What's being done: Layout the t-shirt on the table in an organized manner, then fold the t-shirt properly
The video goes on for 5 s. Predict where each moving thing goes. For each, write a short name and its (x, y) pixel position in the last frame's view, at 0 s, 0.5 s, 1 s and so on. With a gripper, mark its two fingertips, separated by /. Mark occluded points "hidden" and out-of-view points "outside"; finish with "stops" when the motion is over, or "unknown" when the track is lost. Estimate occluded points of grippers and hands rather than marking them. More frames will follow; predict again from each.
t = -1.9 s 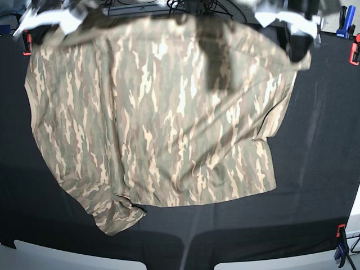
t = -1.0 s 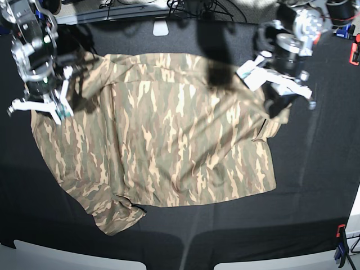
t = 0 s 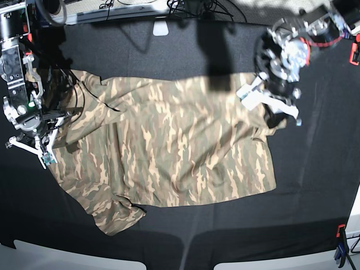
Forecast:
robot's left gripper: (272, 128)/(272, 127) (285, 130)/(285, 130) (279, 132)/(279, 131) (283, 135)/(277, 125) (285, 134)/(279, 125) (284, 135)/(278, 125) (278, 134)/(272, 124) (278, 134)/(272, 125) (281, 133)/(275, 124) stops
robot's right gripper: (48, 146)/(48, 147) (43, 147)/(43, 147) (46, 149)/(45, 149) (49, 154)/(33, 160) (100, 131)/(87, 147) (49, 85)/(43, 103) (62, 92)/(55, 110) (61, 89)/(55, 106) (71, 97)/(64, 114) (77, 117)/(72, 133) (85, 162)/(75, 177)

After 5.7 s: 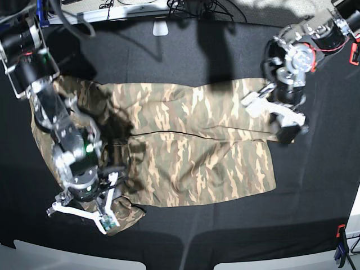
camouflage t-shirt: (150, 142) (150, 142) (150, 142) (150, 142) (150, 142) (150, 142) (150, 143) (151, 143) (152, 139) (155, 132) (156, 129)
robot's left gripper: (281, 144)/(276, 135) (269, 90)/(264, 78) (283, 85)/(282, 74) (283, 92)/(283, 91) (281, 93)/(281, 92) (283, 93)/(283, 92) (283, 93)/(283, 92) (287, 105)/(287, 105) (295, 97)/(295, 96) (299, 79)/(299, 78) (301, 73)/(301, 72)
robot's right gripper: (100, 211)/(82, 220) (90, 158)/(74, 170) (88, 148)/(72, 161) (78, 98)/(67, 111) (46, 76)/(36, 89) (53, 71)/(44, 85) (39, 83)/(35, 88) (30, 87)/(30, 87) (21, 80)/(21, 80) (23, 62)/(23, 63) (21, 65)/(21, 65)

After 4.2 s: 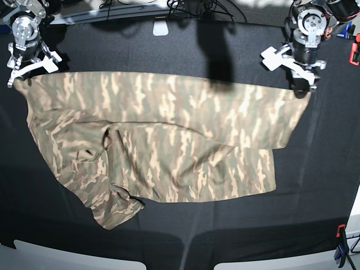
camouflage t-shirt: (153, 137) (156, 129) (156, 129) (156, 129) (156, 129) (158, 120) (160, 110) stops
robot's left gripper: (300, 96)/(300, 96) (300, 68)/(300, 68) (301, 73)/(301, 72) (300, 73)/(300, 72) (301, 73)/(301, 72) (307, 61)/(307, 61) (308, 45)/(308, 44) (310, 45)/(310, 45) (308, 43)/(308, 42) (322, 48)/(320, 42) (355, 74)/(351, 68)
robot's right gripper: (20, 80)/(20, 80) (22, 57)/(21, 58) (23, 70)/(23, 71) (43, 75)/(36, 88) (49, 71)/(49, 72) (39, 56)/(39, 56) (38, 47)/(38, 47) (33, 53)/(33, 53) (34, 56)/(31, 62) (30, 68)/(24, 75) (33, 97)/(24, 103)

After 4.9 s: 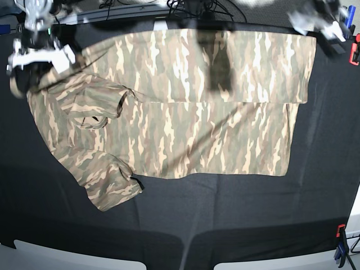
robot's left gripper: (341, 60)/(338, 53) (355, 144)/(346, 139) (299, 204)/(288, 198) (295, 199)/(285, 198) (291, 185)/(283, 185) (293, 170)/(286, 172) (268, 172)/(260, 174) (270, 169)/(262, 170) (285, 169)/(277, 170) (272, 170)/(267, 170) (270, 171)/(270, 171)
robot's right gripper: (30, 89)/(23, 96) (64, 151)/(52, 156) (102, 194)/(88, 197) (74, 179)/(60, 179) (106, 153)/(94, 156) (99, 155)/(88, 159) (73, 153)/(62, 155) (70, 155)/(59, 156) (70, 154)/(59, 155) (70, 154)/(59, 155) (37, 169)/(26, 168)

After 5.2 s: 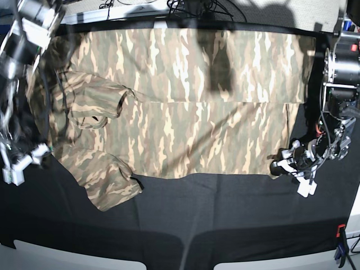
camouflage t-shirt: (159, 106) (159, 106) (159, 106) (160, 107) (162, 111) (163, 114) (163, 115) (164, 121) (165, 124) (166, 124) (166, 118)
robot's left gripper: (270, 171)/(270, 171) (270, 170)/(270, 170) (270, 170)/(270, 170) (272, 177)/(272, 177) (278, 192)/(277, 192) (278, 192)/(277, 192) (278, 192)/(277, 192) (284, 193)/(283, 193) (290, 200)/(290, 200) (291, 190)/(291, 190) (299, 174)/(299, 174)
robot's right gripper: (46, 167)/(37, 166) (63, 158)/(54, 157) (66, 155)/(66, 155) (62, 186)/(61, 186) (60, 173)/(60, 173) (72, 155)/(57, 155) (71, 163)/(71, 163) (54, 168)/(54, 168) (59, 177)/(59, 177) (59, 185)/(59, 185) (55, 168)/(54, 168)

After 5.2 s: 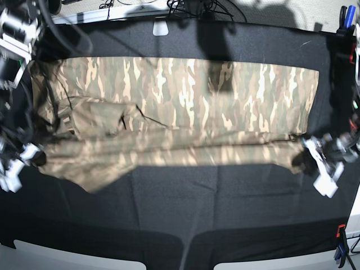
camouflage t-shirt: (165, 114) (166, 105) (167, 103) (167, 103) (167, 103) (167, 103) (167, 103) (167, 103) (167, 103) (170, 100) (172, 99)
robot's left gripper: (292, 160)/(292, 160) (286, 139)/(286, 138) (292, 139)/(292, 139) (292, 138)/(292, 137) (292, 138)/(292, 138) (292, 138)/(291, 138) (291, 139)/(291, 138) (291, 139)/(291, 139) (291, 140)/(291, 140) stops
robot's right gripper: (41, 162)/(40, 162) (44, 132)/(43, 132) (47, 129)/(47, 129) (53, 129)/(39, 131) (49, 172)/(35, 173) (73, 180)/(61, 178) (89, 170)/(78, 167) (93, 168)/(92, 168) (86, 173)/(85, 173) (95, 117)/(94, 118) (102, 53)/(101, 53)

